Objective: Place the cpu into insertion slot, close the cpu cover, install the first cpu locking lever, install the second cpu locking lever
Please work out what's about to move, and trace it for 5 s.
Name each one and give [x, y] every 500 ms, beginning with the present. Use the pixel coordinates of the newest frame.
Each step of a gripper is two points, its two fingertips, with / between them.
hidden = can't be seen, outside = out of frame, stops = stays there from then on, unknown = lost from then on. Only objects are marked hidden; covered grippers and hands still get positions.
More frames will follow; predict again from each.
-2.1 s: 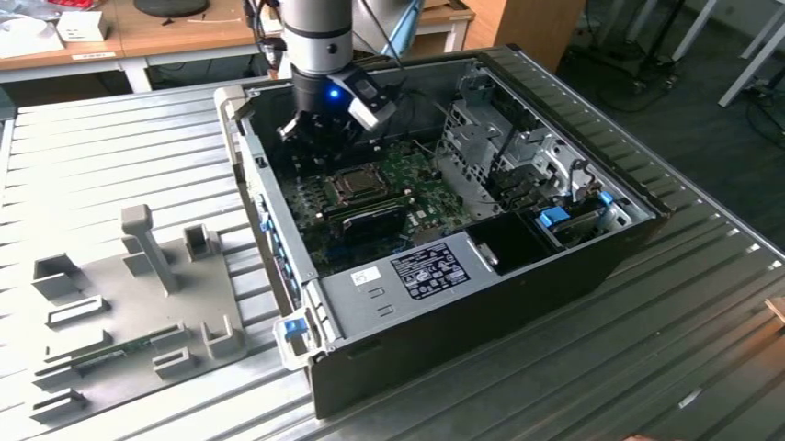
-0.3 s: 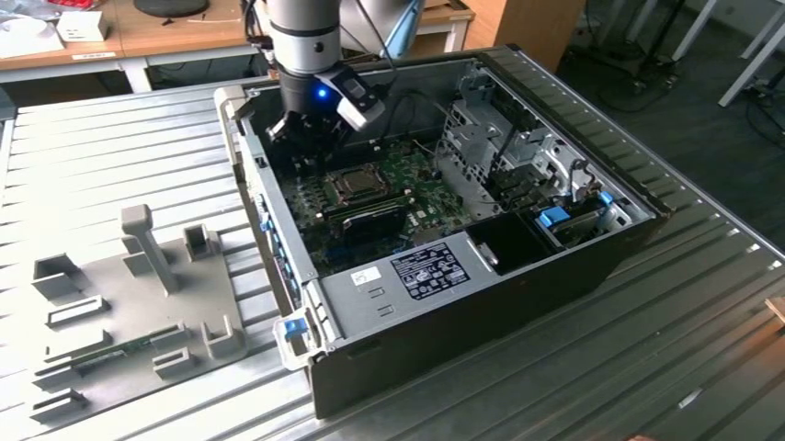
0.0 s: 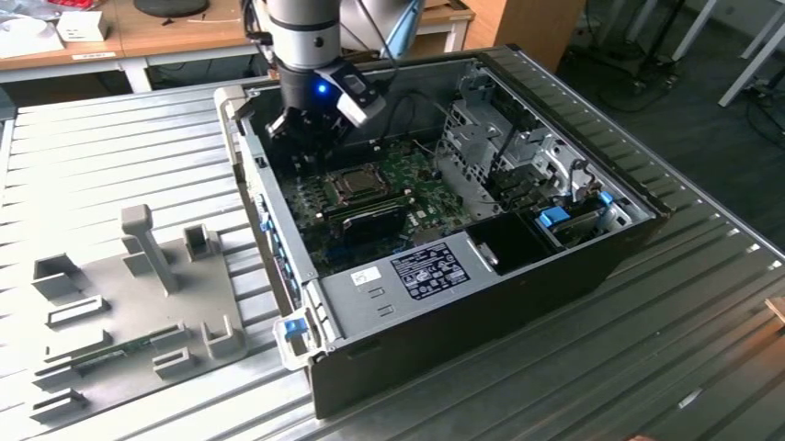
gripper: [322, 170]/[322, 170] [322, 166]/[321, 166] [322, 166]/[321, 166] [320, 166]/[320, 166] [316, 166]/[316, 166] [314, 163]/[313, 163] [312, 160]/[312, 160] [311, 158]/[310, 159] stops

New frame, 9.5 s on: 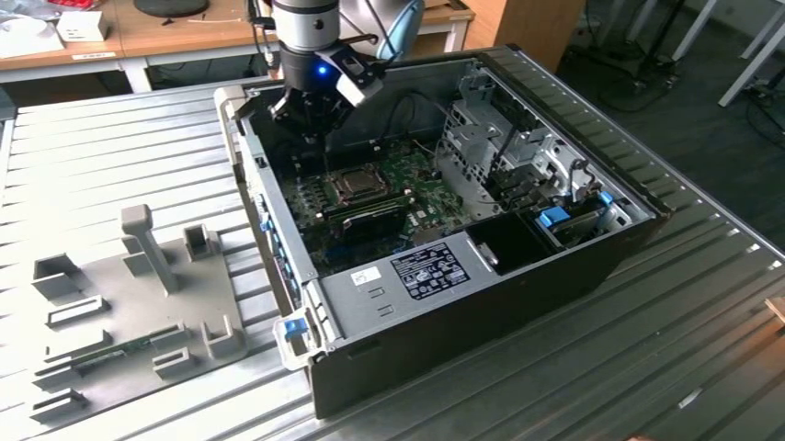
metal cpu locking lever: [326, 153] [332, 155] [337, 157] [342, 159] stops
gripper: [321, 151]/[321, 151] [322, 151]/[322, 151] [325, 150]/[325, 150] [329, 150]/[329, 150] [330, 150]/[330, 150] [332, 149]/[332, 149] [336, 148]/[336, 148] [341, 148]/[341, 148] stops

